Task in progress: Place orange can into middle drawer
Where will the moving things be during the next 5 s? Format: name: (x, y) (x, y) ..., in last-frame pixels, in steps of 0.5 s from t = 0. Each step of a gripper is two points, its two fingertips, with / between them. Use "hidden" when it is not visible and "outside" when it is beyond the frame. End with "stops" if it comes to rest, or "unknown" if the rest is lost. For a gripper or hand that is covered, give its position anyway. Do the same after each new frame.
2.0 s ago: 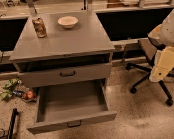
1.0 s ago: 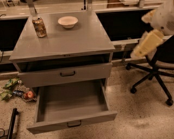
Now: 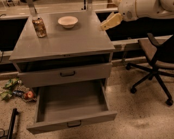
robot gripper: (100, 29)/(112, 1) (87, 24)/(104, 1) (75, 19)/(95, 1) (57, 17)/(76, 1) (47, 21)/(63, 2) (41, 20)/(60, 4) (33, 21)/(52, 8) (31, 24)/(45, 12) (31, 25)/(38, 18) (32, 23)/(38, 17) (33, 22)/(39, 16)

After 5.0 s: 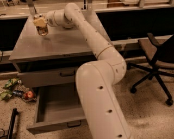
orange can: (41, 25) (43, 24) (42, 29) (41, 32) (39, 35) (37, 40) (34, 48) (35, 60) (38, 71) (44, 82) (45, 86)
robot gripper: (33, 22)/(39, 16) (35, 22)/(43, 15) (35, 27)/(43, 20) (33, 30)/(42, 22) (31, 33)/(40, 24) (29, 38)/(39, 29) (24, 46)/(36, 36) (26, 59)/(37, 48) (29, 71)/(40, 60) (36, 82)/(46, 72) (38, 86)/(47, 76)

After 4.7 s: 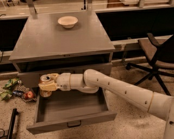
orange can: (46, 86) (45, 87) (46, 90) (50, 94) (53, 96) (55, 96) (56, 100) (57, 104) (58, 105) (60, 107) (61, 108)
robot gripper: (39, 86)/(48, 75) (38, 86)/(47, 76) (40, 90)/(48, 80) (43, 95)/(51, 85) (47, 98)/(53, 87) (50, 100)/(54, 88) (51, 103)/(55, 92) (52, 108)/(56, 96) (53, 109)/(58, 98) (55, 112)/(60, 98) (56, 115)/(63, 97)

